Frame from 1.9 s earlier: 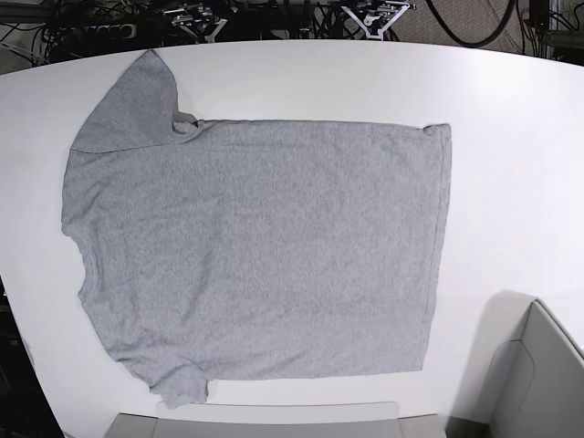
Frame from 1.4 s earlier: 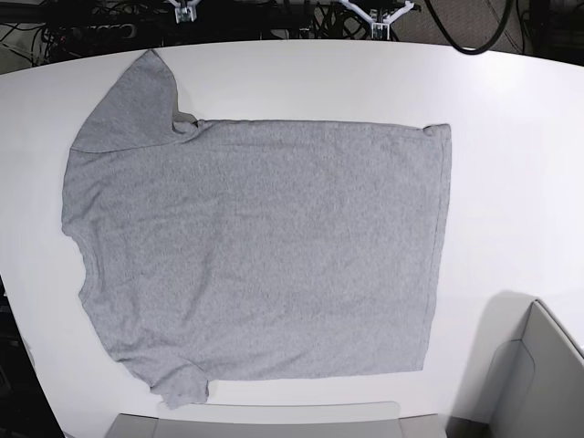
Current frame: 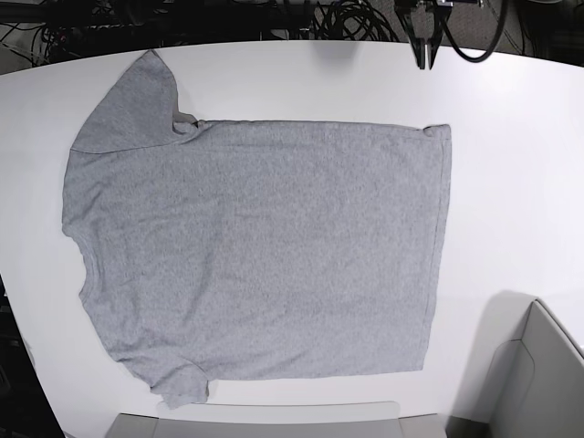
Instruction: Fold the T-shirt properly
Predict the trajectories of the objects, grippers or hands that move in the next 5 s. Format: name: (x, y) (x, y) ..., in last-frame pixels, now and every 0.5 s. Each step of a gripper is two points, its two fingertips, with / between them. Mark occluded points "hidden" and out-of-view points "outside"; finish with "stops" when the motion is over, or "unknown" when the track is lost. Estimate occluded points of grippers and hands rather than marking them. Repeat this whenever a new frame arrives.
grey T-shirt: (249, 243) (249, 243) (249, 243) (249, 243) (249, 243) (249, 243) (249, 243) (249, 242) (253, 233) (263, 217) (266, 227)
robot's left gripper: (421, 46)/(415, 46) (419, 81)/(413, 81) (423, 110)/(417, 110) (428, 117)/(422, 116) (433, 127)/(416, 128) (450, 133)/(438, 137) (427, 137)/(415, 138) (421, 143)/(419, 143) (447, 125)/(445, 125) (469, 116)/(467, 117) (476, 153)/(475, 154)
robot's right gripper: (136, 24)/(124, 24) (111, 60)/(96, 56) (138, 89)/(124, 82) (138, 81)/(128, 72) (147, 90)/(136, 82) (148, 87)/(137, 78) (147, 86)/(136, 78) (137, 80)/(137, 79) (127, 65)/(126, 65) (110, 74)/(109, 74) (100, 132)/(99, 131)

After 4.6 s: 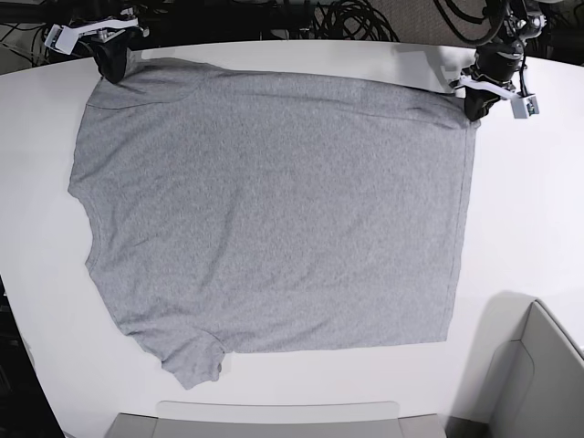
grey T-shirt: (266, 214) (266, 231) (271, 249) (271, 256) (271, 260) stops
robot's left gripper: (466, 115)/(464, 115) (484, 167)/(483, 168) (482, 188)/(481, 189) (474, 215)/(472, 216) (460, 230)/(459, 230) (456, 233)/(454, 233) (471, 233)/(461, 238) (474, 208)/(463, 212) (471, 200)/(459, 203) (461, 201)/(447, 207) (470, 191)/(458, 199)
robot's right gripper: (110, 81)/(109, 81) (99, 144)/(98, 144) (91, 196)/(91, 196) (101, 234)/(100, 234) (110, 251)/(109, 251) (119, 267)/(118, 267) (122, 277)/(102, 277) (92, 202)/(72, 202) (89, 181)/(71, 179) (95, 186)/(78, 185) (95, 185)/(78, 183)

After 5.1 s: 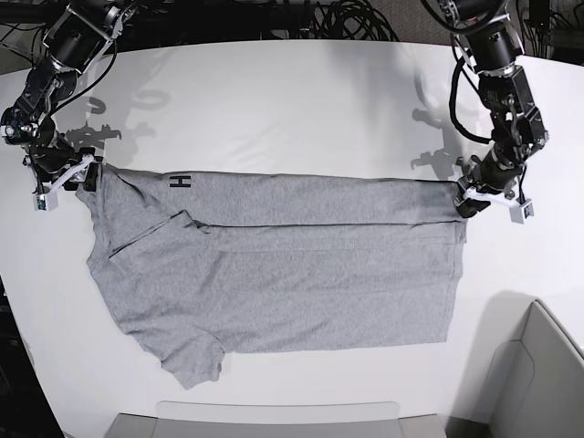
grey T-shirt: (269, 262) (268, 261) (271, 234) (276, 201) (279, 182) (277, 176) (276, 173) (276, 173) (276, 172) (278, 169) (279, 167)
robot's left gripper: (470, 190)/(457, 198) (447, 182)/(446, 182) (466, 141)/(465, 141) (482, 105)/(480, 105) (486, 83)/(485, 83) (495, 81)/(479, 81) (527, 99)/(511, 101) (528, 157)/(510, 159) (518, 171)/(501, 174) (517, 171)/(500, 174) (502, 177)/(484, 179)
robot's right gripper: (95, 185)/(78, 183) (86, 178)/(84, 177) (79, 145)/(77, 145) (90, 108)/(88, 109) (80, 87)/(77, 87) (80, 86)/(62, 86) (62, 110)/(44, 110) (93, 238)/(73, 241) (165, 256)/(148, 257) (142, 215)/(124, 217) (138, 266)/(112, 271)

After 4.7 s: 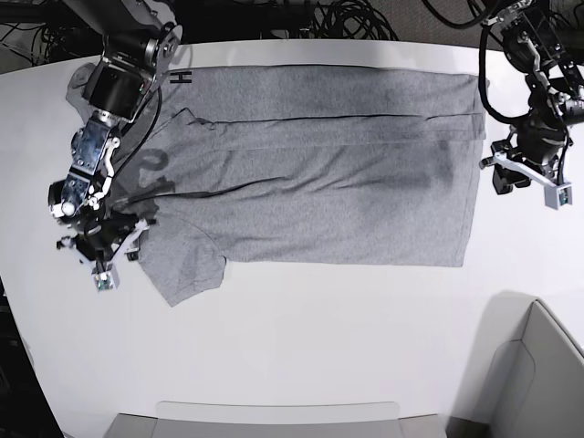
robot's left gripper: (512, 177)/(495, 180) (502, 177)/(485, 179) (502, 177)/(485, 179) (503, 210)/(485, 212) (472, 242)/(456, 238) (467, 246)/(452, 245) (450, 252)/(436, 252) (445, 250)/(444, 250) (454, 267)/(453, 267) (478, 232)/(477, 232) (494, 201)/(492, 200)
robot's right gripper: (133, 251)/(114, 254) (152, 278)/(128, 281) (140, 280)/(117, 277) (173, 278)/(150, 279) (176, 276)/(154, 276) (176, 275)/(154, 275) (181, 276)/(165, 277) (173, 289)/(172, 289) (171, 334)/(169, 335) (158, 300)/(157, 301) (138, 262)/(137, 263)

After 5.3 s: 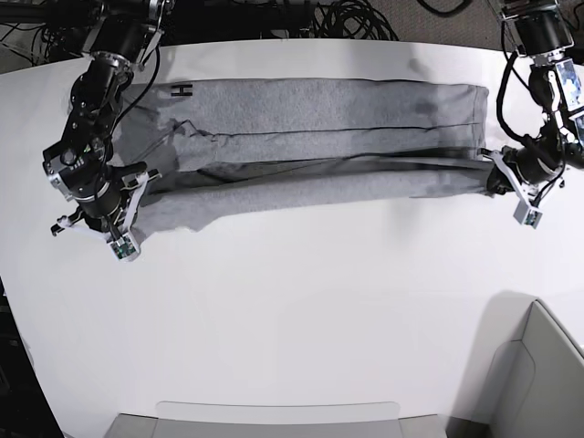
grey T-shirt: (276, 147) (276, 139) (276, 138) (278, 138) (278, 138) (276, 138) (276, 144) (290, 150) (314, 148) (316, 142) (314, 143)
robot's left gripper: (492, 179)/(491, 179) (492, 151)/(490, 151) (486, 133)/(484, 132) (515, 134)/(493, 126) (509, 125)/(487, 118) (488, 124)/(466, 117) (445, 124)/(444, 124) (499, 132)/(498, 132) (519, 124)/(517, 124) (527, 125)/(525, 125) (513, 144)/(511, 143)
robot's right gripper: (121, 226)/(119, 227) (94, 188)/(92, 189) (108, 148)/(107, 148) (120, 141)/(95, 150) (120, 142)/(95, 151) (125, 145)/(101, 154) (129, 145)/(105, 155) (128, 145)/(104, 155) (123, 151)/(98, 160) (126, 149)/(102, 159) (127, 152)/(103, 162)

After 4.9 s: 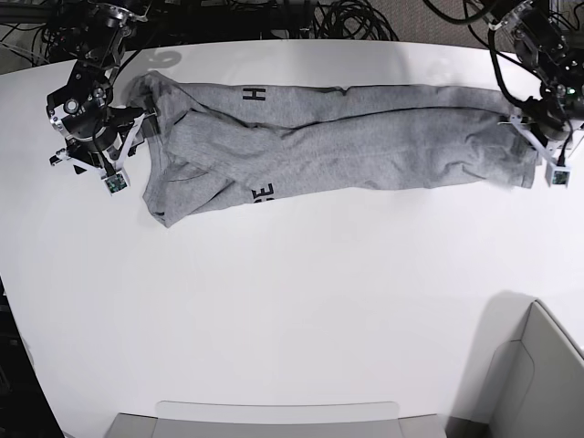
grey T-shirt: (316, 143) (308, 143) (293, 143) (279, 143) (276, 143) stops
robot's left gripper: (531, 139)/(529, 138) (434, 130)/(432, 129) (372, 130)/(370, 129) (331, 125)/(329, 123) (314, 113)/(312, 111) (316, 114)/(307, 104) (417, 171)/(406, 167) (392, 161)/(382, 156) (315, 146)/(306, 137) (356, 155)/(346, 148) (353, 148)/(343, 140)
robot's right gripper: (126, 153)/(102, 162) (127, 153)/(104, 162) (130, 152)/(107, 161) (138, 152)/(115, 162) (137, 155)/(114, 165) (137, 155)/(114, 165) (139, 155)/(116, 165) (149, 155)/(126, 166) (149, 155)/(126, 166) (124, 172)/(99, 178) (113, 128)/(84, 129)

